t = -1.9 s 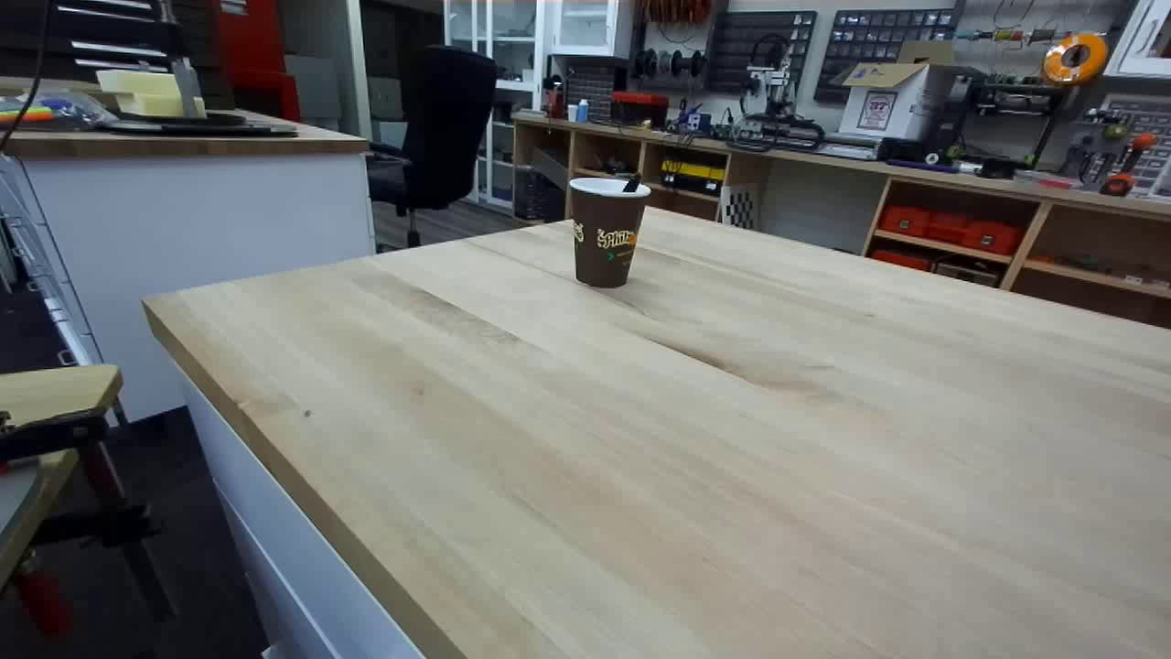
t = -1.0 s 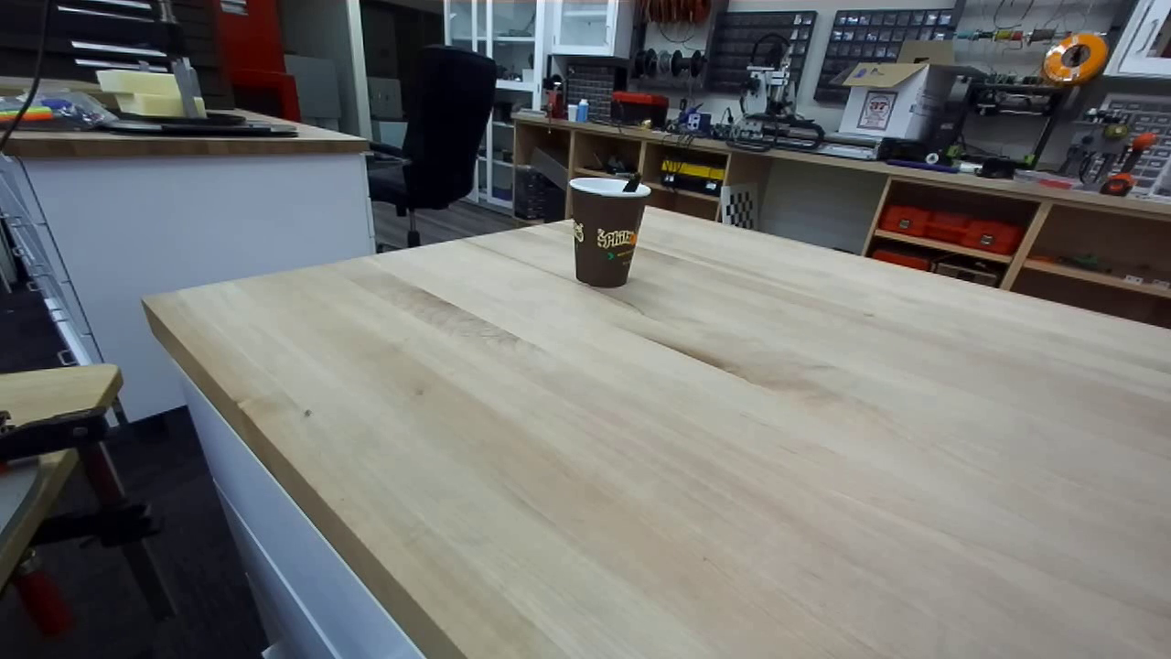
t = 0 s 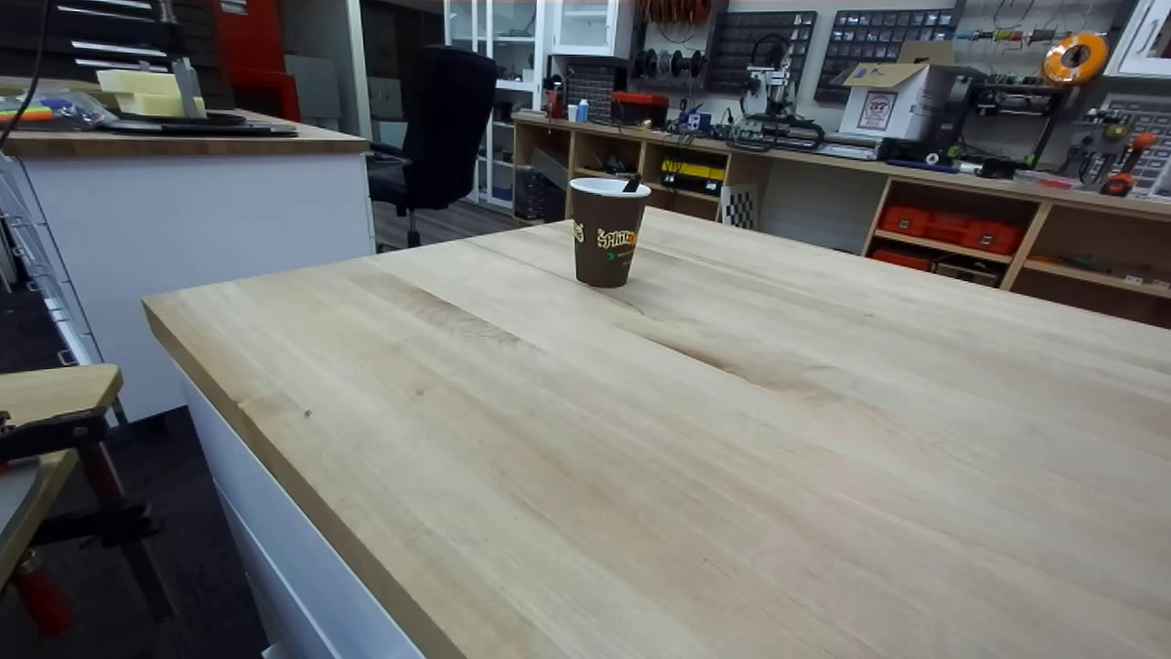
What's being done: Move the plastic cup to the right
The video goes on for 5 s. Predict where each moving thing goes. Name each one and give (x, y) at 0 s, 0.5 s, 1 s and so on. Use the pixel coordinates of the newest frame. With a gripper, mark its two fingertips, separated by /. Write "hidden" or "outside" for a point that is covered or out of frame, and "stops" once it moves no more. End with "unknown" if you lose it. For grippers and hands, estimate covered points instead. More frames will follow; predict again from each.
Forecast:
gripper: outside outside (638, 30)/(605, 47) (598, 108)/(574, 105) (584, 146)/(562, 143) (596, 150)/(577, 152) (646, 162)/(625, 168) (691, 133)/(669, 130) (684, 142)/(664, 132) (650, 166)/(634, 160) (635, 167)/(620, 163)

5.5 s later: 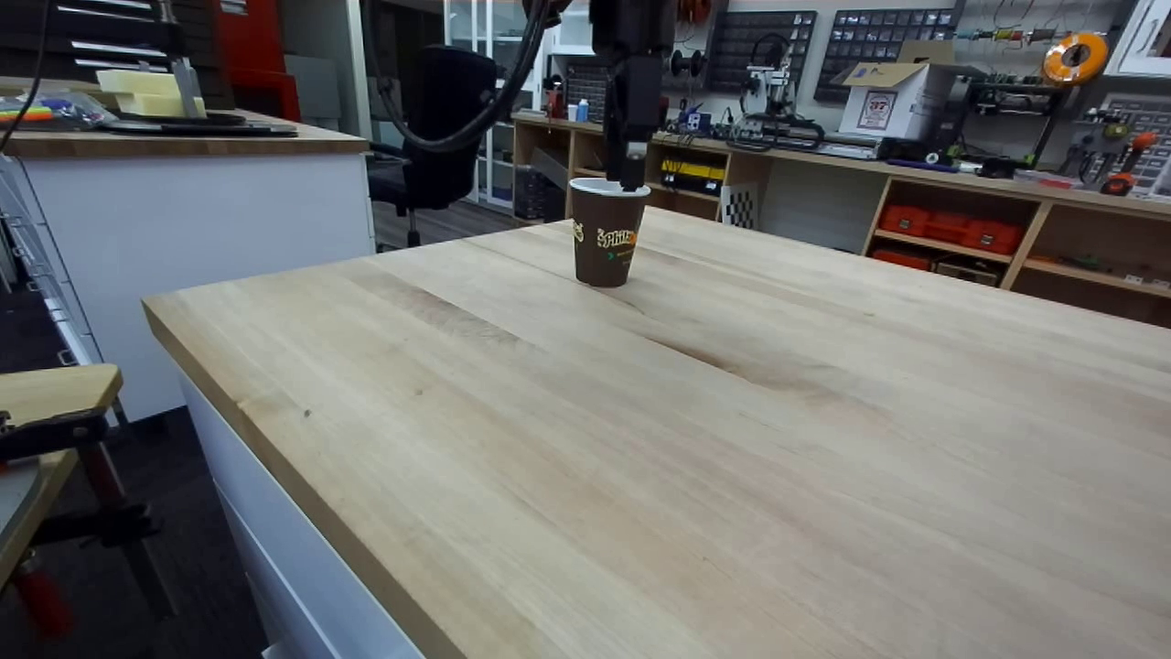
brown coffee cup: (608, 231) (610, 230) (623, 227) (634, 226) (640, 231) (648, 231) (672, 214) (714, 191) (770, 181) (841, 170) (918, 134)
black marker: (613, 225) (614, 225) (622, 225) (629, 225) (634, 225) (642, 224) (663, 207) (699, 183) (751, 170) (817, 155) (888, 119)
gripper: (632, 188)/(617, 182) (658, 208)/(639, 204) (658, 215)/(648, 213) (656, 208)/(655, 208) (661, 200)/(660, 200) (671, 192)/(670, 192) (692, 169)/(691, 170) (744, 132)/(742, 133) (788, 125)/(787, 126) (878, 97)/(877, 98) (970, 35)/(968, 37)

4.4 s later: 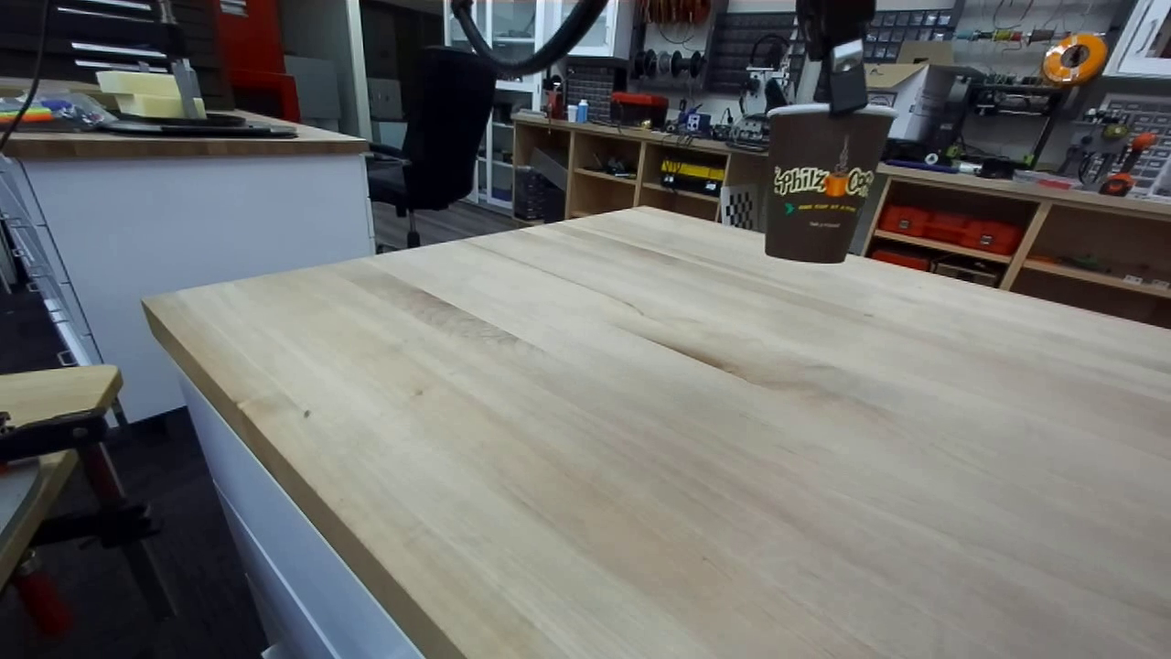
brown coffee cup: (822, 179) (913, 135) (939, 128) (972, 191) (1003, 242) (1031, 273) (1054, 305) (1064, 345) (1067, 359) stops
black marker: (800, 165) (884, 120) (908, 113) (943, 175) (973, 225) (997, 255) (1019, 289) (1062, 334) (1078, 353) stops
gripper: (853, 111)/(852, 112) (960, 44)/(958, 46) (986, 44)/(984, 46) (1023, 116)/(1022, 117) (1061, 174)/(1059, 175) (1089, 211)/(1088, 211) (1119, 247)/(1117, 246) (1119, 281)/(1101, 273) (1138, 261)/(1096, 247) (1076, 210)/(1033, 202) (988, 58)/(934, 85)

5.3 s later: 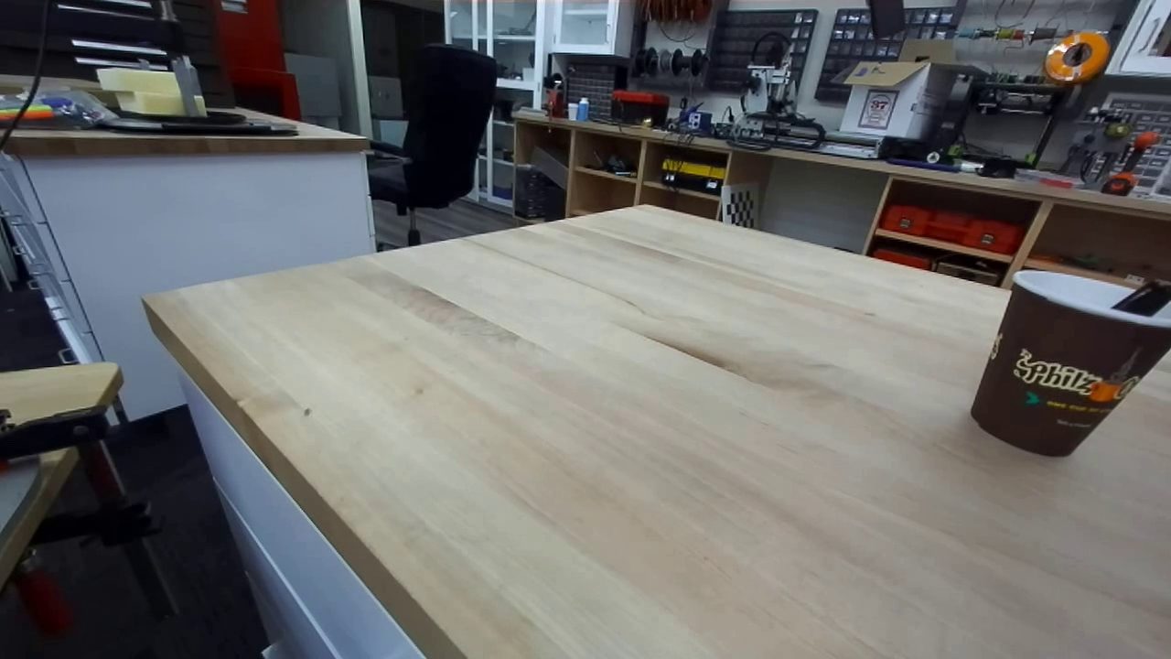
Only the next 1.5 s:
gripper: outside/(891, 33) outside outside outside

